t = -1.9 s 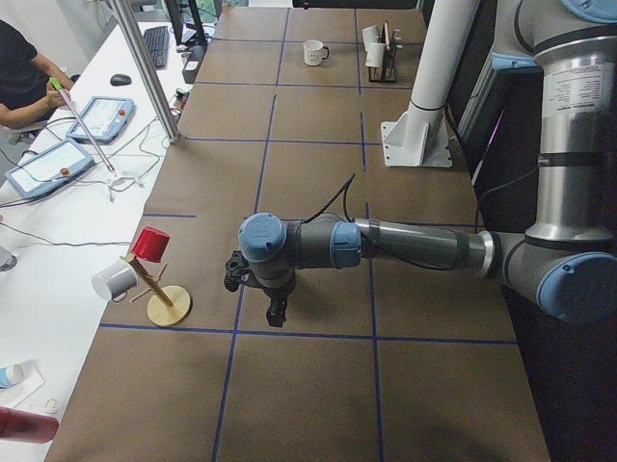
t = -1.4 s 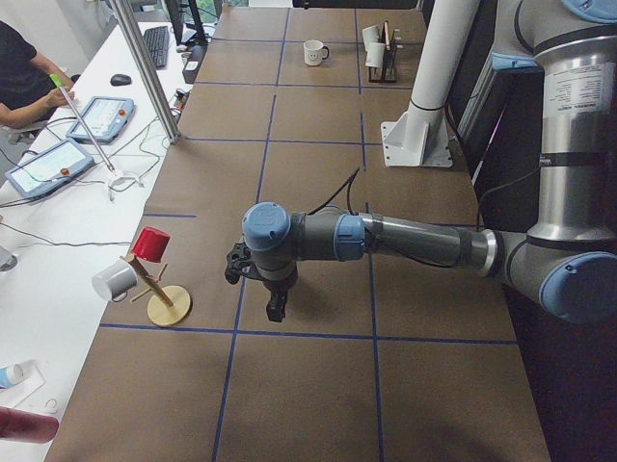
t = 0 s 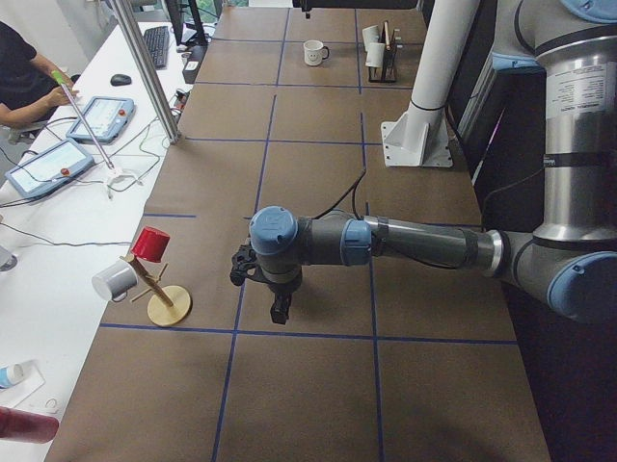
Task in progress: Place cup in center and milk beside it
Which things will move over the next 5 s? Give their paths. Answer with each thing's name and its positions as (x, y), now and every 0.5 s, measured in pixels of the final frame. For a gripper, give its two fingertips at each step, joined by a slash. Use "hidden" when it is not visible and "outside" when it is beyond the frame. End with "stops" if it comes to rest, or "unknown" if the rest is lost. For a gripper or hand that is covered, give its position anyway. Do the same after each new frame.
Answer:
white mug with black handle: (314, 53) (314, 53) (314, 53) (311, 60) (304, 75) (297, 100) (289, 127) stops
robot's left gripper: (285, 317)/(294, 283) (285, 317)/(294, 283) (285, 317)/(294, 283) (285, 317)/(294, 283) (285, 316)/(294, 282) (284, 316)/(293, 282) (284, 315)/(293, 281) (284, 315)/(293, 281) (283, 313)/(292, 279) (274, 283)/(283, 250) (273, 252)/(282, 222)
robot's right gripper: (309, 22)/(305, 16) (310, 43)/(308, 36) (313, 51)/(312, 47) (311, 50)/(311, 49) (303, 69)/(303, 69) (291, 111)/(291, 110) (288, 123)/(288, 122) (288, 123)/(288, 123) (286, 121)/(286, 120) (286, 117)/(288, 110) (293, 90)/(295, 82)

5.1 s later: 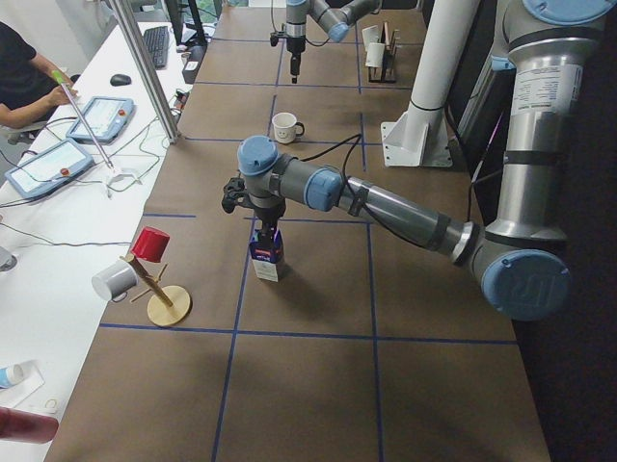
blue and white milk carton: (267, 255) (267, 255) (266, 250) (264, 244) (269, 220) (284, 165) (290, 134) (287, 134) stops
robot's left gripper: (272, 247)/(280, 219) (267, 248)/(275, 223) (263, 251)/(272, 227) (264, 252)/(270, 234) (257, 215)/(260, 205) (282, 149)/(281, 141) (290, 126)/(289, 119) (283, 125)/(282, 118) (283, 125)/(282, 119) (285, 126)/(283, 117) (284, 123)/(283, 107)
robot's right gripper: (295, 86)/(298, 78) (297, 84)/(299, 76) (297, 83)/(299, 76) (297, 84)/(299, 76) (297, 77)/(300, 70) (299, 65)/(300, 57) (299, 61)/(300, 52) stops

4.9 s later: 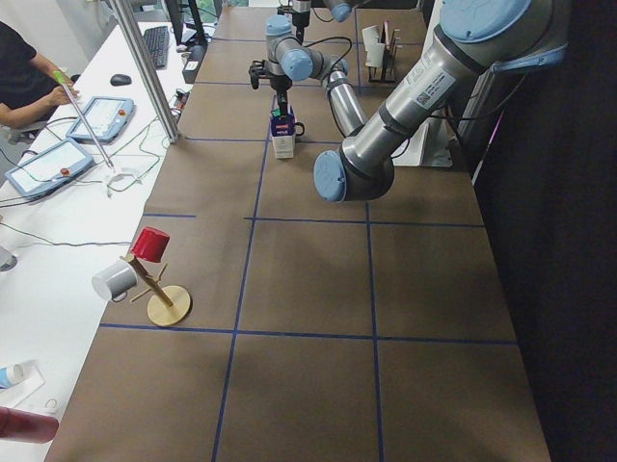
robot's left gripper: (285, 122)/(283, 107) (280, 145)/(283, 126) (260, 216)/(271, 194) (239, 289)/(255, 261) (244, 312)/(258, 279) (249, 322)/(263, 288) (251, 322)/(265, 289) (261, 328)/(274, 294) (263, 331)/(276, 297) (264, 333)/(276, 298) (267, 334)/(279, 300)
robot's right gripper: (299, 59)/(301, 51) (299, 44)/(300, 36) (299, 21)/(298, 13) (301, 10)/(299, 3) stops

